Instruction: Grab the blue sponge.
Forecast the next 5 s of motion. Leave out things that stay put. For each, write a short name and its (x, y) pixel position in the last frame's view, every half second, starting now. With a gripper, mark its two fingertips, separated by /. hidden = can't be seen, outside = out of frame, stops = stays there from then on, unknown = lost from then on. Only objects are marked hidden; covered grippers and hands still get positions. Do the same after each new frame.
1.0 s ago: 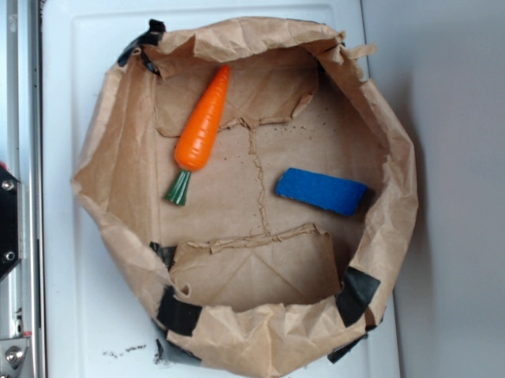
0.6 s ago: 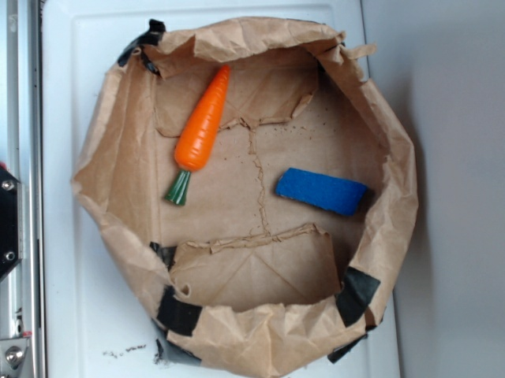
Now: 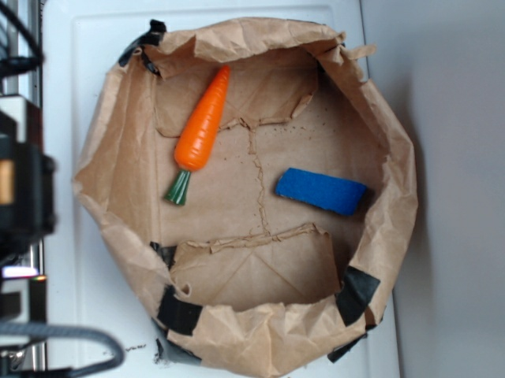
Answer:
blue sponge: (321, 191) (321, 191) (321, 191) (321, 191) (321, 191) (321, 191) (321, 191) (317, 199) (307, 202) hidden (298, 173)
black robot gripper: outside (123, 267)/(133, 147) (229, 248)/(247, 140) (238, 229)/(260, 128) (241, 224)/(263, 126) (262, 222)/(285, 133) (301, 220)/(320, 144) (317, 226)/(328, 182) (302, 219)/(312, 188) (282, 193)/(293, 161) (295, 195)/(305, 154)

